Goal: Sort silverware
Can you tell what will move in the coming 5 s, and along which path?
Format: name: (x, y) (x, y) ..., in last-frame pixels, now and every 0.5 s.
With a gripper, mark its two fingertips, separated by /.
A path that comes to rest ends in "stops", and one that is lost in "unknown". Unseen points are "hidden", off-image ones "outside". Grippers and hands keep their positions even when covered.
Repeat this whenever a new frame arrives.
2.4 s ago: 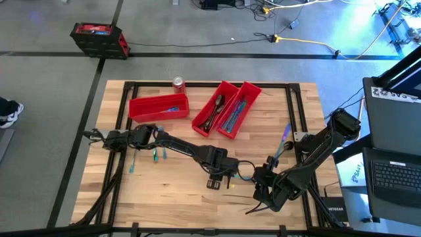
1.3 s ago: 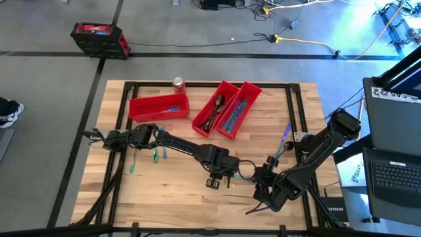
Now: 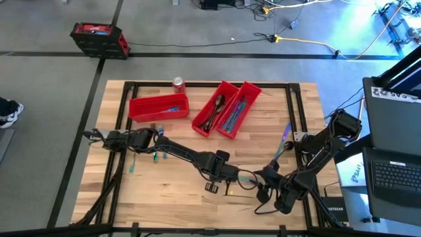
robot's left gripper: (220, 171)/(219, 172) (227, 167)/(225, 173) (226, 167)/(224, 173) (225, 170)/(225, 171) stops

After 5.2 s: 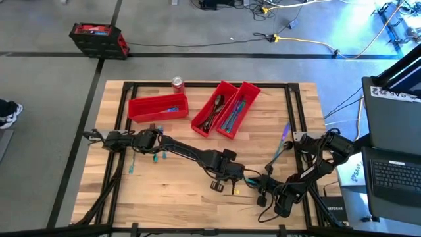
iridescent table knife: (237, 176) (237, 176) (237, 176) (237, 176) (235, 176) (234, 173) (232, 169) (227, 155) (222, 129) (227, 105) (231, 95)
robot's left gripper: (229, 169)/(228, 170) (238, 156)/(237, 157) (238, 148)/(238, 149) (228, 126)/(228, 126) (209, 110)/(209, 110) (192, 117)/(192, 117) (191, 123)/(191, 123) (185, 125)/(185, 125) (188, 141)/(188, 141) (185, 150)/(185, 150) (184, 148)/(184, 148)
robot's right gripper: (249, 180)/(250, 178) (249, 180)/(250, 179) (249, 180)/(250, 179) (248, 181)/(249, 180) (247, 182)/(248, 181) (247, 180)/(247, 179) (249, 176)/(249, 175) (240, 165)/(240, 163) (231, 139)/(231, 138) (233, 113)/(234, 112) (229, 103)/(231, 103)

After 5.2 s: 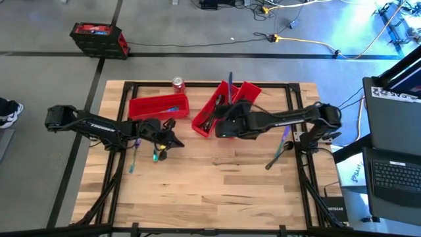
iridescent table knife: (230, 94) (236, 104) (237, 110) (236, 112) (235, 115) stops
robot's left gripper: (185, 146)/(185, 146) (185, 145)/(185, 145) (184, 145)/(184, 145) (183, 146)/(183, 146) (183, 146)/(183, 146) (184, 144)/(184, 144) (185, 143)/(185, 143) (185, 137)/(185, 137) (186, 135)/(186, 135) stops
robot's right gripper: (229, 104)/(231, 104) (236, 114)/(237, 115) (237, 112)/(239, 113) (237, 112)/(239, 113) (236, 111)/(240, 113) (238, 109)/(239, 109) (252, 124)/(252, 123) (277, 138)/(277, 138) (278, 145)/(278, 145) (281, 150)/(281, 150) (280, 151)/(280, 151)

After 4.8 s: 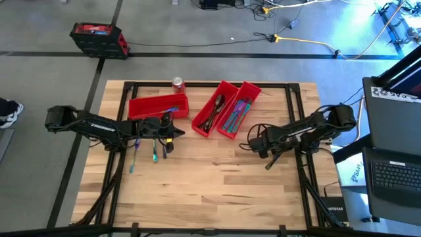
iridescent table knife: (282, 142) (280, 141) (276, 139) hidden hidden (266, 139) (246, 151) stops
robot's right gripper: (280, 151)/(280, 151) (278, 150)/(278, 150) (275, 148)/(275, 148) (273, 145)/(273, 145) (270, 143)/(270, 143) (261, 145)/(261, 145) (240, 163)/(240, 163) (232, 165)/(232, 165) (232, 169)/(232, 169) (251, 174)/(251, 174) (251, 172)/(252, 171)

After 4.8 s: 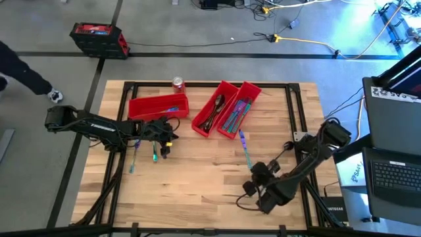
robot's right gripper: (251, 169)/(251, 169) (248, 177)/(254, 173) (238, 174)/(248, 166) (241, 179)/(251, 170) (239, 173)/(250, 166) (241, 163)/(252, 158) (239, 161)/(251, 156) (238, 161)/(250, 156) (239, 161)/(250, 156) stops

